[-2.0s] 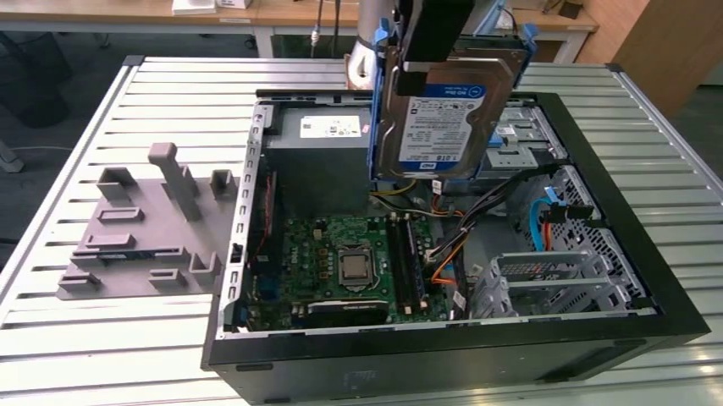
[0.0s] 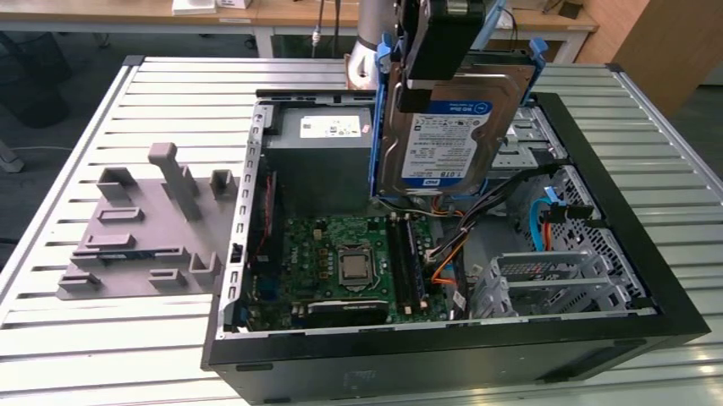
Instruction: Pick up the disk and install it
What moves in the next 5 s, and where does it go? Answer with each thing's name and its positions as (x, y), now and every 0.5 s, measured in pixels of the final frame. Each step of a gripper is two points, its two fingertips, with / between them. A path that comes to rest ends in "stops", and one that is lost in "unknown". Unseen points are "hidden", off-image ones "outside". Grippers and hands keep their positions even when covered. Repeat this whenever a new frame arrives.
hard disk in blue caddy: (446, 127) (446, 127) (447, 128) (450, 136) (455, 147) (463, 156) (468, 162) (470, 166) (478, 168) (483, 170) (485, 173)
gripper: (410, 88)/(414, 109) (410, 88)/(414, 109) (410, 88)/(414, 109) (412, 96)/(417, 118) (415, 108)/(420, 131) (422, 117)/(427, 142) (430, 122)/(436, 147) (431, 126)/(437, 152) (440, 127)/(446, 153) (446, 131)/(453, 157) (447, 135)/(454, 162)

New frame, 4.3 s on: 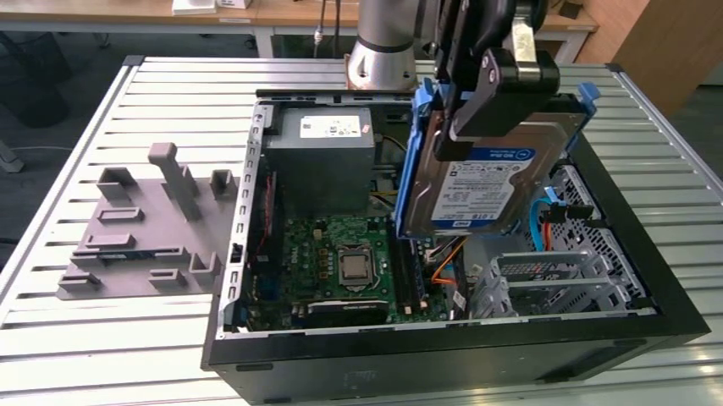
hard disk in blue caddy: (482, 169) (484, 172) (486, 174) (488, 176) (489, 177) (490, 178) (492, 182) (497, 186) (505, 189) (511, 193) (519, 195)
gripper: (445, 128)/(452, 154) (446, 134)/(453, 160) (450, 136)/(458, 163) (451, 137)/(459, 164) (452, 139)/(459, 166) (452, 139)/(459, 166) (452, 141)/(460, 167) (456, 148)/(464, 175) (469, 149)/(477, 177) (476, 152)/(485, 180) (481, 157)/(490, 185)

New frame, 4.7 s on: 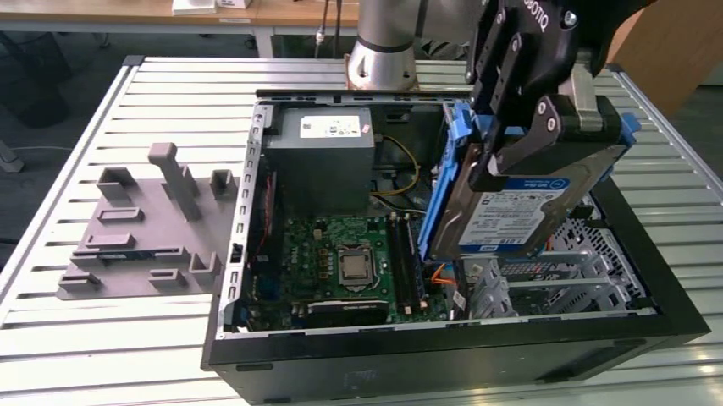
hard disk in blue caddy: (514, 194) (522, 196) (527, 200) (532, 204) (543, 205) (552, 206) (558, 206) (564, 206) (570, 207) (576, 208) (582, 208)
gripper: (477, 155)/(486, 183) (485, 158)/(495, 185) (491, 161)/(501, 189) (494, 166)/(505, 194) (506, 167)/(517, 195) (522, 168)/(534, 196) (528, 168)/(540, 196) (534, 168)/(546, 196) (547, 169)/(560, 196) (554, 170)/(567, 197) (555, 170)/(569, 198)

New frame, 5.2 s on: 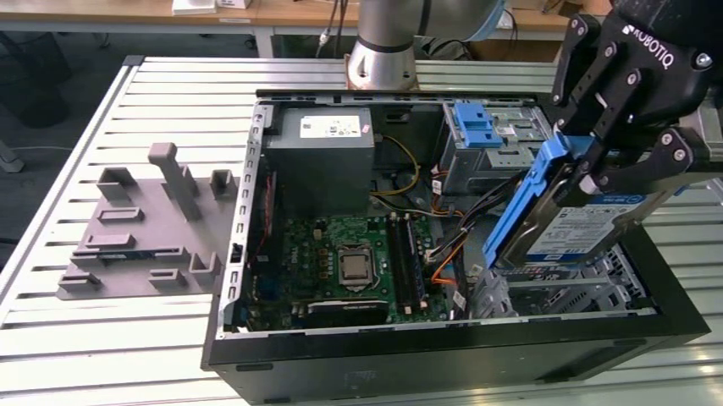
hard disk in blue caddy: (584, 209) (588, 209) (592, 209) (594, 210) (598, 211) (601, 213) (600, 214) (599, 216) (598, 218) stops
gripper: (555, 170)/(569, 198) (559, 171)/(573, 198) (565, 172)/(579, 199) (566, 173)/(580, 200) (570, 174)/(584, 201) (575, 176)/(590, 203) (575, 177)/(590, 204) (574, 179)/(589, 205) (573, 181)/(587, 208) (572, 184)/(585, 210) (570, 186)/(584, 213)

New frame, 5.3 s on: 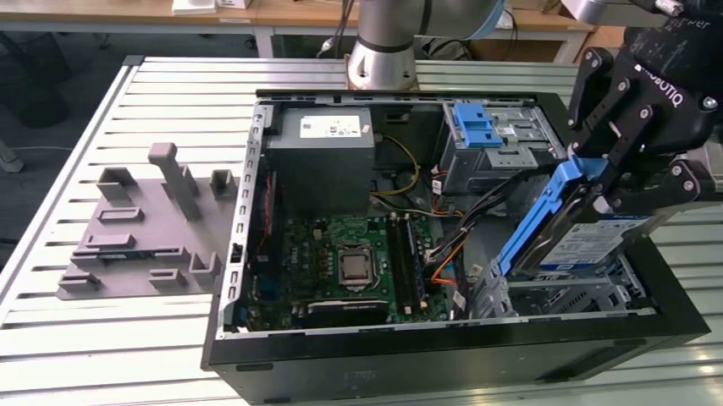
hard disk in blue caddy: (594, 223) (592, 226) (590, 227) (588, 229) (586, 232) (584, 235) (581, 238) (579, 241) (577, 243) (575, 245) (572, 248)
gripper: (569, 188)/(583, 214) (568, 190)/(581, 216) (566, 193)/(579, 219) (563, 196)/(576, 222) (561, 199)/(574, 225) (558, 202)/(571, 228) (556, 206)/(568, 232) (554, 209)/(566, 235) (552, 212)/(563, 238) stops

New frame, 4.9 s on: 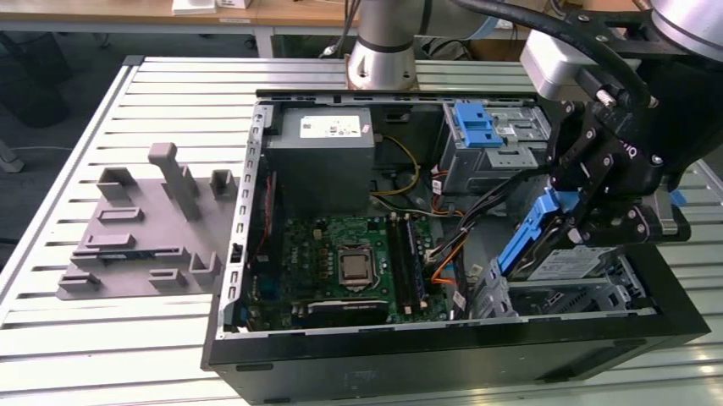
hard disk in blue caddy: (574, 246) (564, 256) (555, 266) (546, 276) (536, 287) stops
gripper: (549, 215)/(561, 241) (549, 215)/(561, 241) (548, 212)/(562, 245) (544, 217)/(558, 249) (545, 231)/(551, 244) (547, 238)/(547, 238) (547, 238)/(547, 238) (547, 238)/(547, 238) (548, 238)/(548, 238) (557, 237)/(557, 238) (565, 236)/(565, 237)

